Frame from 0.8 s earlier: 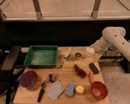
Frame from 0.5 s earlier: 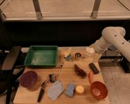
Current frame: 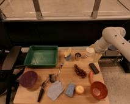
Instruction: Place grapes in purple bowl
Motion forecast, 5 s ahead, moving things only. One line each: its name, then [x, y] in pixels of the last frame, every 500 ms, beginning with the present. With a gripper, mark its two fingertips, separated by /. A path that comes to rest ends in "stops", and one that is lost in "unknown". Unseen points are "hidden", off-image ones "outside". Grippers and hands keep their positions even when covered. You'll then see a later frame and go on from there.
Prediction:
bunch of red grapes: [80, 71] [80, 71] [80, 71] [80, 71] [80, 71] [80, 71] [80, 71] [79, 71] [79, 67] [78, 61] [69, 55]
robot's right gripper: [93, 62]/[89, 49] [93, 62]/[89, 49] [93, 62]/[89, 49] [93, 62]/[89, 49] [93, 62]/[89, 50] [86, 69]/[82, 56] [83, 74]/[78, 63] [80, 75]/[78, 69] [80, 69]/[80, 68] [81, 60]/[81, 59] [73, 54]/[72, 53]

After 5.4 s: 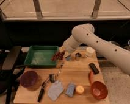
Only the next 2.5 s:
bunch of red grapes: [59, 56] [59, 57] [57, 57] [47, 63] [36, 70] [25, 76]
robot's right gripper: [62, 55]/[62, 54] [63, 55]/[62, 54] [61, 56]/[60, 55] [45, 59]/[44, 59] [31, 68]/[28, 66] [32, 76]/[19, 70]

